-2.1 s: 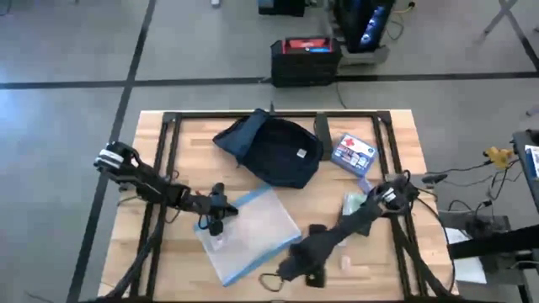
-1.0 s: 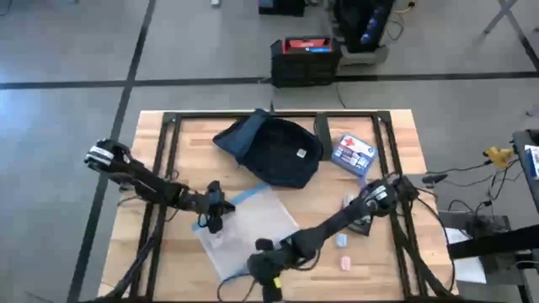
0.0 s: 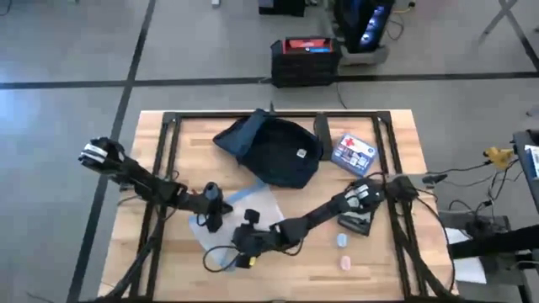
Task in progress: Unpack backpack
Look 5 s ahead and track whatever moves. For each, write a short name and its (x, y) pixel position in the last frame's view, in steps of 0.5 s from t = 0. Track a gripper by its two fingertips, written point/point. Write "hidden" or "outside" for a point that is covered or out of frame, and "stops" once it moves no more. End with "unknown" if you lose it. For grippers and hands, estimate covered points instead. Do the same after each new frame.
robot's left gripper: (232, 209)/(232, 210) (237, 210)/(237, 211) (230, 208)/(231, 209) (230, 207)/(231, 209) (230, 207)/(231, 208) (230, 207)/(231, 208) (231, 207)/(231, 208) (232, 207)/(232, 208) (235, 209)/(235, 210) (240, 215)/(240, 216) (247, 221)/(247, 222)
robot's right gripper: (229, 238)/(230, 233) (225, 225)/(225, 224) (238, 230)/(238, 230) (250, 233)/(250, 233) (255, 238)/(256, 236) (273, 235)/(274, 229) (253, 235)/(252, 229) (255, 248)/(252, 235) (269, 257)/(267, 246) (259, 245)/(257, 234) (255, 251)/(251, 239)

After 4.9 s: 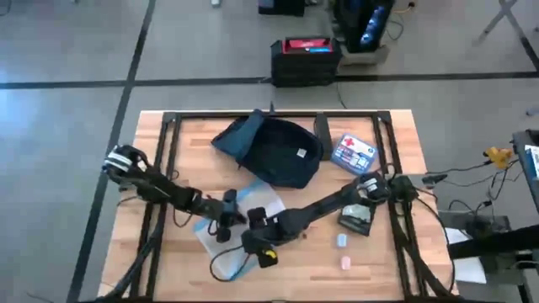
white mesh pouch with blue trim: (241, 229) (243, 230) (243, 230) (244, 229) (244, 228) (244, 227) (247, 229) (249, 230) stops
robot's left gripper: (246, 221)/(246, 222) (249, 221)/(248, 223) (248, 221)/(248, 222) (248, 220)/(248, 222) (252, 221)/(251, 222) (251, 223)/(251, 225) (260, 233)/(260, 234) stops
robot's right gripper: (253, 246)/(251, 234) (258, 254)/(254, 242) (278, 258)/(275, 245) (269, 244)/(266, 232) (261, 246)/(255, 232) (268, 247)/(262, 231) (264, 245)/(258, 228) (265, 247)/(260, 228) (268, 268)/(263, 249) (259, 287)/(254, 270) (252, 261)/(252, 243)

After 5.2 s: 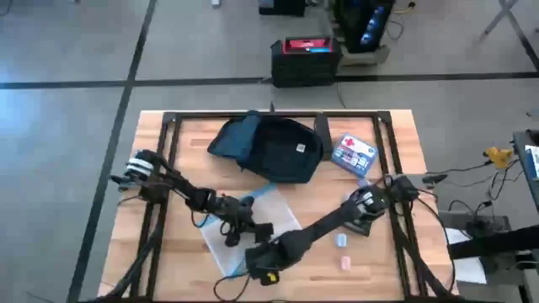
white mesh pouch with blue trim: (250, 232) (249, 231) (247, 229) (246, 228) (248, 229) (241, 228) (230, 226) (226, 228) stops
robot's left gripper: (256, 232)/(256, 233) (256, 233)/(256, 234) (255, 235)/(255, 236) (256, 230)/(256, 231) (255, 228)/(255, 229) (253, 219)/(253, 220) (236, 223)/(236, 224) (238, 233)/(238, 234) (248, 250)/(246, 254) (244, 231)/(245, 241) (235, 241)/(237, 248)
robot's right gripper: (257, 259)/(255, 241) (268, 254)/(262, 235) (270, 247)/(262, 229) (273, 249)/(267, 234) (273, 259)/(268, 243) (291, 256)/(288, 238) (306, 226)/(308, 209) (310, 228)/(314, 214) (312, 228)/(316, 214) (319, 227)/(321, 213) (323, 227)/(321, 212)

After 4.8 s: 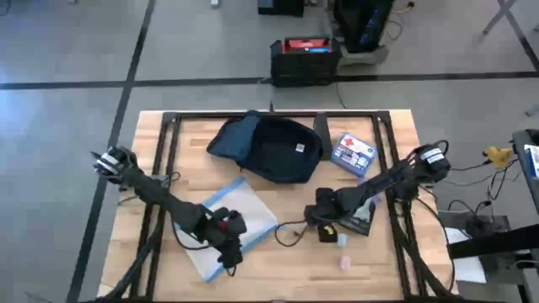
white mesh pouch with blue trim: (225, 228) (224, 228) (224, 227) (224, 227) (223, 225) (228, 223) (236, 222) (251, 225) (251, 223) (250, 216) (250, 213)
robot's left gripper: (239, 237)/(241, 245) (236, 247)/(238, 255) (227, 256)/(228, 263) (226, 244)/(228, 251) (226, 239)/(229, 248) (228, 238)/(228, 238) (233, 225)/(233, 225) (258, 233)/(258, 233) (261, 232)/(261, 232) (255, 220)/(255, 220) (253, 214)/(253, 214)
robot's right gripper: (323, 227)/(321, 212) (323, 227)/(321, 212) (322, 228)/(322, 213) (321, 228)/(322, 213) (320, 228)/(321, 213) (320, 228)/(320, 213) (312, 240)/(308, 224) (280, 251)/(275, 234) (270, 237)/(269, 218) (282, 242)/(280, 221) (329, 239)/(344, 227)

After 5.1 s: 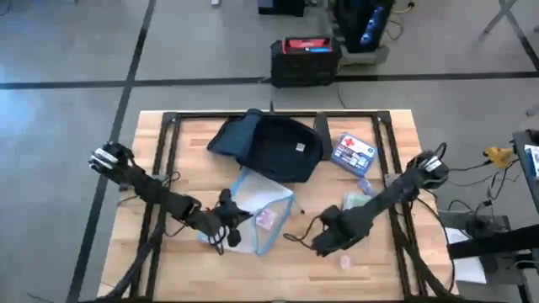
robot's left gripper: (253, 214)/(253, 214) (259, 205)/(259, 205) (258, 208)/(258, 208) (261, 215)/(261, 215) (263, 219)/(263, 219) (261, 219)/(261, 219) stops
robot's right gripper: (333, 242)/(349, 231) (331, 240)/(346, 236) (329, 246)/(339, 243) (305, 231)/(308, 228) (280, 213)/(283, 208) (273, 221)/(282, 204) (292, 220)/(292, 219) (277, 219)/(277, 219) (266, 219)/(266, 219) (301, 238)/(302, 237) (343, 261)/(358, 251)

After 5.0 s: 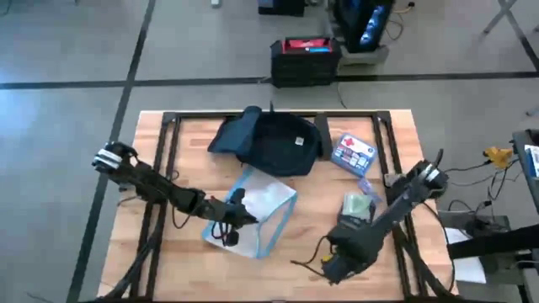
robot's right gripper: (343, 261)/(358, 251) (333, 270)/(348, 264) (333, 258)/(338, 256) (299, 231)/(302, 227) (259, 224)/(263, 216) (261, 229)/(268, 212) (276, 225)/(283, 213) (255, 213)/(260, 204) (267, 233)/(271, 223) (259, 226)/(263, 216) (291, 233)/(295, 223)

